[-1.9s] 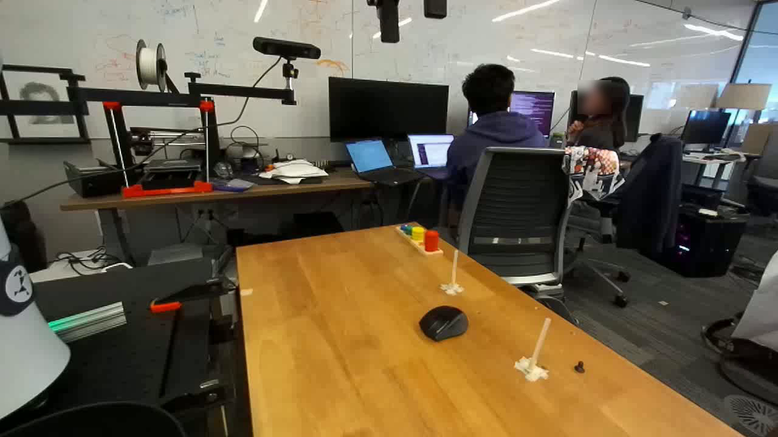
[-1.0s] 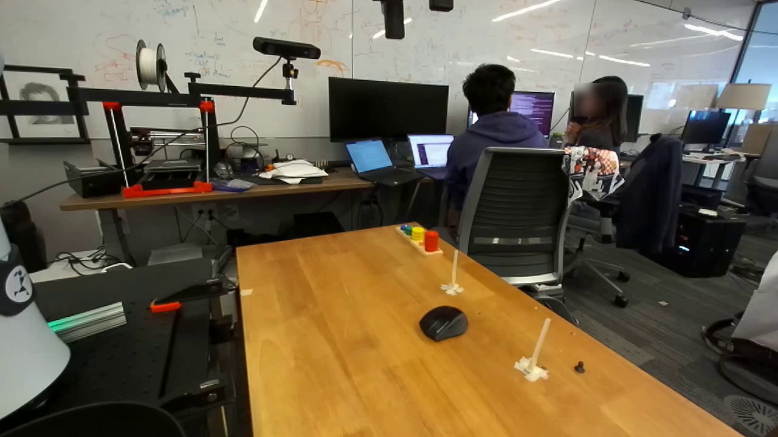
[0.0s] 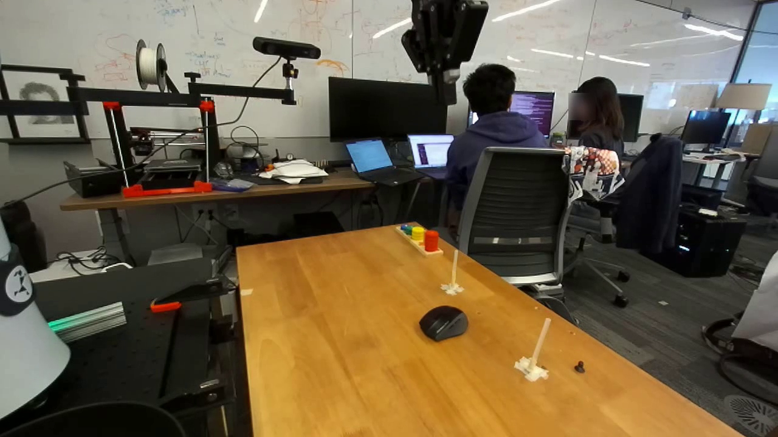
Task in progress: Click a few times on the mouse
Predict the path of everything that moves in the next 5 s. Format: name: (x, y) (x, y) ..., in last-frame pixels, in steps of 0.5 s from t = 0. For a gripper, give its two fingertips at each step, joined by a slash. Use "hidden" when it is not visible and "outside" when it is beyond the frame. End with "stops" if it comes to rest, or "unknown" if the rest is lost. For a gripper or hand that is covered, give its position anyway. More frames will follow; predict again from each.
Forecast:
gripper: (450, 107)/(445, 107) (449, 165)/(448, 165) (440, 214)/(439, 214) (441, 250)/(441, 250) (444, 290)/(443, 290) (440, 302)/(439, 302) (441, 303)/(440, 303) (442, 304)/(439, 303) (441, 301)/(436, 300) (449, 298)/(448, 298) (453, 315)/(452, 314)

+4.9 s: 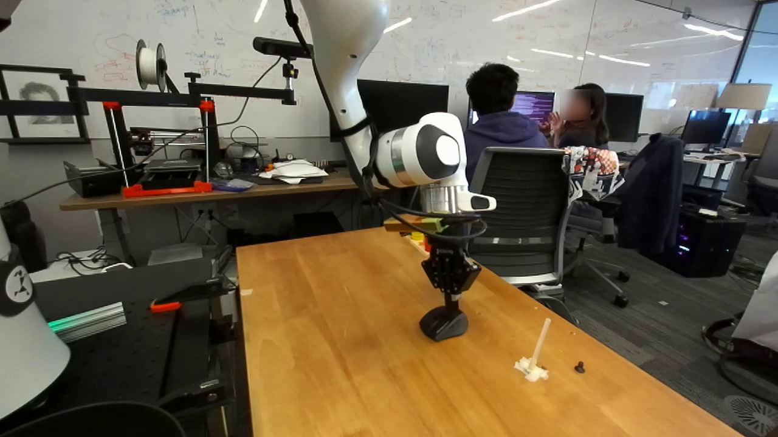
gripper: (453, 313)/(453, 313) (452, 317)/(451, 317) (453, 316)/(452, 316) (463, 302)/(462, 302) (455, 287)/(455, 286) (447, 294)/(446, 294) (438, 310)/(438, 310) (439, 323)/(439, 323) (446, 322)/(446, 322) (448, 319)/(447, 319) (456, 307)/(455, 307)

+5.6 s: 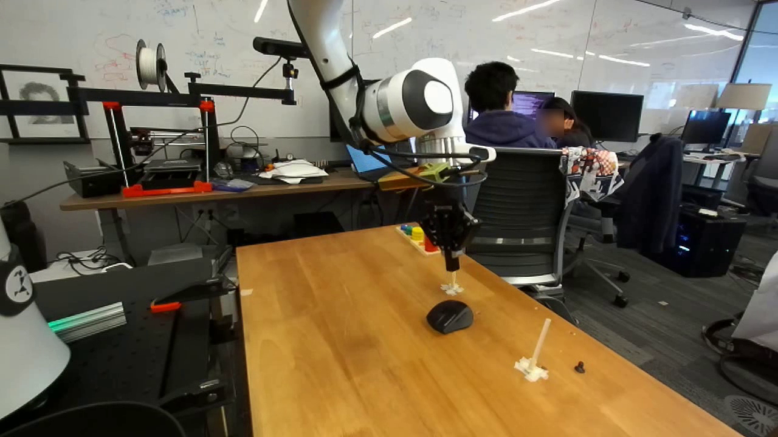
gripper: (454, 271)/(454, 271) (448, 268)/(447, 268) (440, 281)/(440, 281) (437, 304)/(437, 304) (445, 314)/(445, 314) (450, 315)/(450, 315) (449, 319)/(449, 319) (453, 310)/(452, 310) (453, 279)/(452, 279) (439, 246)/(439, 246) (413, 223)/(413, 223)

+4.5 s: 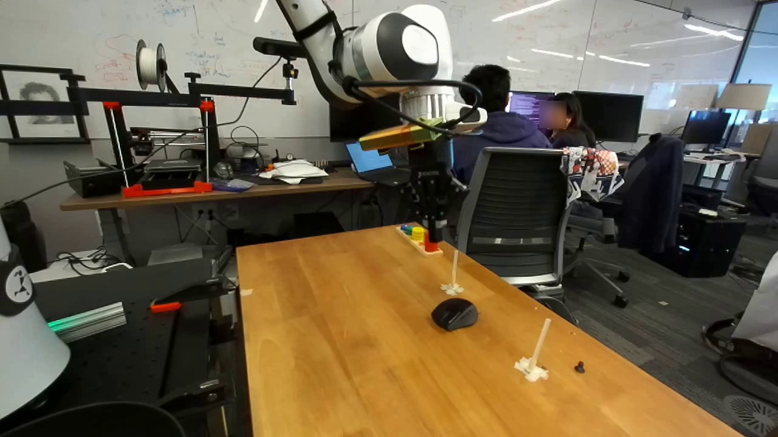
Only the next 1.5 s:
gripper: (438, 243)/(437, 243) (412, 222)/(412, 222) (422, 221)/(421, 221) (435, 218)/(433, 218)

